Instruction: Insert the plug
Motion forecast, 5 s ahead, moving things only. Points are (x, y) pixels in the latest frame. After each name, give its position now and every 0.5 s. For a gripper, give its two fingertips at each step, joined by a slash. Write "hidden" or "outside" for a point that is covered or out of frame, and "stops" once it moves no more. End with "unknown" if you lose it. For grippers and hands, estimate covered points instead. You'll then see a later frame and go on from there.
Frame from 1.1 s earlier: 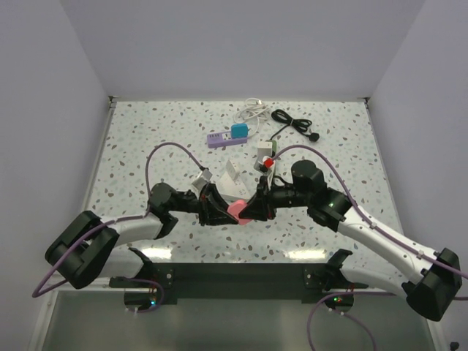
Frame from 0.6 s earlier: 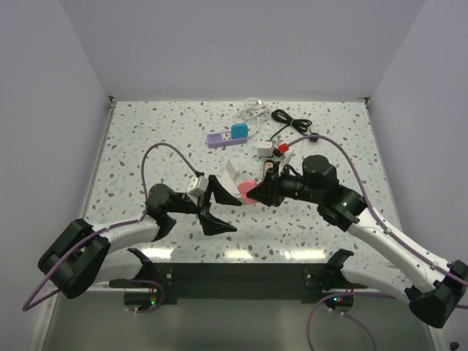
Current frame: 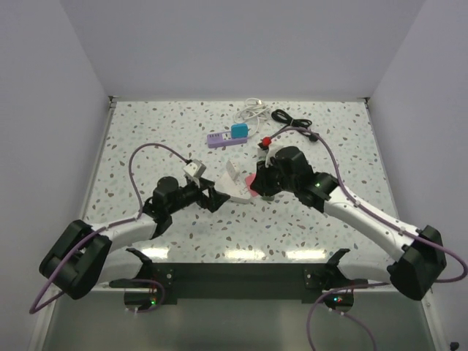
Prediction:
robot's right gripper: (252, 186)/(255, 184) (245, 185)/(249, 184) (246, 186)/(249, 185) (244, 186)/(247, 185) (244, 187)/(247, 185) (245, 186)/(248, 185) (245, 186)/(248, 185) (244, 186)/(247, 184) (241, 184)/(245, 183) (241, 185)/(245, 184) (241, 189)/(245, 188)

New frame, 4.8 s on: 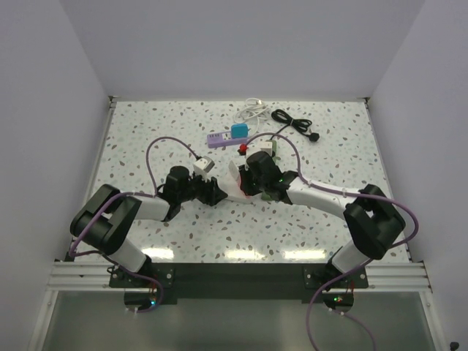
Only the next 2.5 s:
robot's left gripper: (218, 188)/(227, 194) (218, 188)/(227, 195) (220, 190)/(228, 196) (208, 169)/(225, 179) (189, 163)/(211, 169) (165, 164)/(190, 163)
robot's right gripper: (241, 189)/(245, 187) (243, 191)/(246, 189) (245, 194)/(248, 193) (244, 191)/(248, 190) (241, 191)/(253, 186) (259, 166)/(286, 160)

